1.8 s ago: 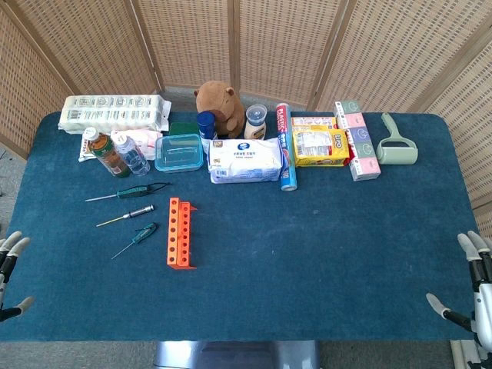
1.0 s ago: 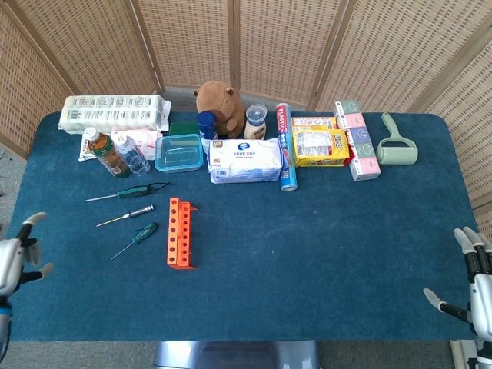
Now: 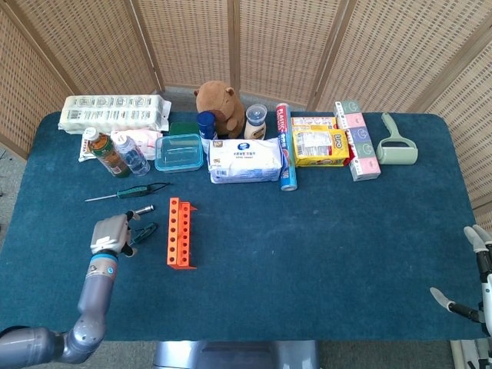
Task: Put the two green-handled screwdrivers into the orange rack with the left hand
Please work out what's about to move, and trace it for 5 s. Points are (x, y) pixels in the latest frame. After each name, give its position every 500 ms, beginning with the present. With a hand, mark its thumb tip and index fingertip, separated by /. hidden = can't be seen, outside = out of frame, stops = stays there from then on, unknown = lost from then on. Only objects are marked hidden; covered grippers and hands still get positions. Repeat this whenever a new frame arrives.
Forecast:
short green-handled screwdriver: (138, 238) (138, 238) (139, 239) (140, 239) (140, 239) (140, 239) (141, 238) (141, 238) (129, 239) (138, 246) (147, 252)
left robot hand: (135, 251)/(139, 218) (139, 252)/(143, 219) (144, 257)/(151, 223) (148, 257)/(156, 225) (150, 251)/(156, 226) (152, 248)/(158, 227) (152, 245)/(159, 230) (150, 246)/(159, 232) (128, 247)/(136, 231) (132, 254)/(141, 240) (138, 259)/(148, 247)
right robot hand: (431, 288)/(465, 228) (430, 288)/(464, 228) (430, 288)/(464, 227) (429, 288)/(464, 227) (429, 288)/(462, 227) (427, 288)/(459, 228) (426, 289)/(458, 228) (424, 291)/(456, 228) stops

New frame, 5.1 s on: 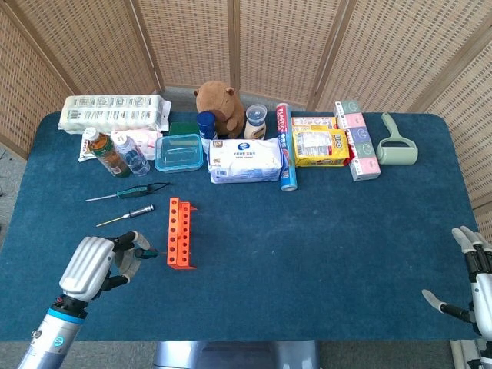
short green-handled screwdriver: (148, 253) (155, 263) (147, 256) (152, 258) (154, 257) (155, 256) (159, 255) (164, 255) (170, 257) stops
left robot hand: (139, 260)/(149, 248) (145, 266)/(156, 258) (136, 260)/(148, 251) (141, 261)/(152, 252) (144, 261)/(155, 252) (145, 261)/(156, 251) (150, 259)/(161, 249) (155, 258)/(165, 247) (153, 255)/(169, 228) (121, 229)/(132, 196) (112, 208)/(113, 175)

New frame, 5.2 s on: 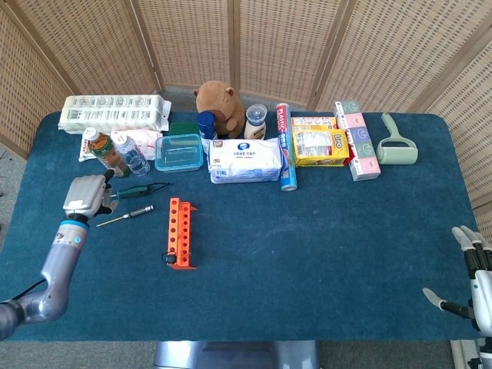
long green-handled screwdriver: (128, 193) (128, 193) (128, 193) (128, 193) (128, 193) (128, 192) (125, 190) (121, 186) (121, 182) (129, 199) (146, 231)
left robot hand: (117, 202)/(114, 171) (128, 199)/(126, 170) (132, 199)/(133, 173) (133, 201)/(136, 178) (132, 201)/(137, 181) (132, 200)/(138, 184) (129, 197)/(135, 182) (126, 193)/(130, 178) (126, 191)/(131, 171) (128, 207)/(138, 190) (140, 237)/(152, 220)

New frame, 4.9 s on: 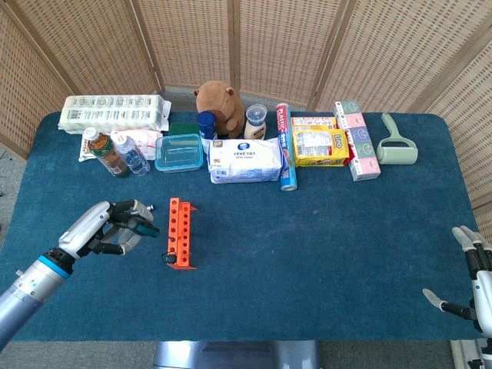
long green-handled screwdriver: (146, 230) (146, 235) (150, 229) (151, 228) (157, 230) (158, 231) (157, 230) (157, 231) (158, 231) (155, 233) (155, 234)
left robot hand: (140, 236)/(152, 219) (138, 240)/(151, 224) (144, 235)/(156, 218) (144, 234)/(156, 218) (151, 236)/(165, 220) (152, 236)/(165, 221) (151, 235)/(164, 220) (151, 236)/(164, 221) (151, 237)/(164, 222) (149, 239)/(162, 223) (148, 241)/(161, 225)

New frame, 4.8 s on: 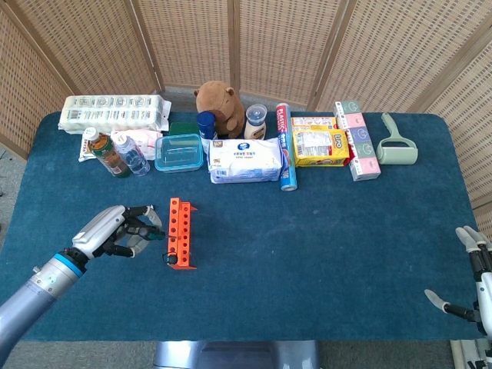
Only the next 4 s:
long green-handled screwdriver: (155, 234) (155, 234) (154, 235) (152, 236) (151, 237) (163, 232) (170, 232) stops
left robot hand: (148, 241)/(161, 225) (148, 241)/(161, 225) (148, 241)/(161, 226) (146, 243)/(159, 228) (145, 243)/(158, 228) (148, 245)/(162, 209) (146, 244)/(159, 194) (111, 250)/(118, 194) (69, 261)/(70, 200)

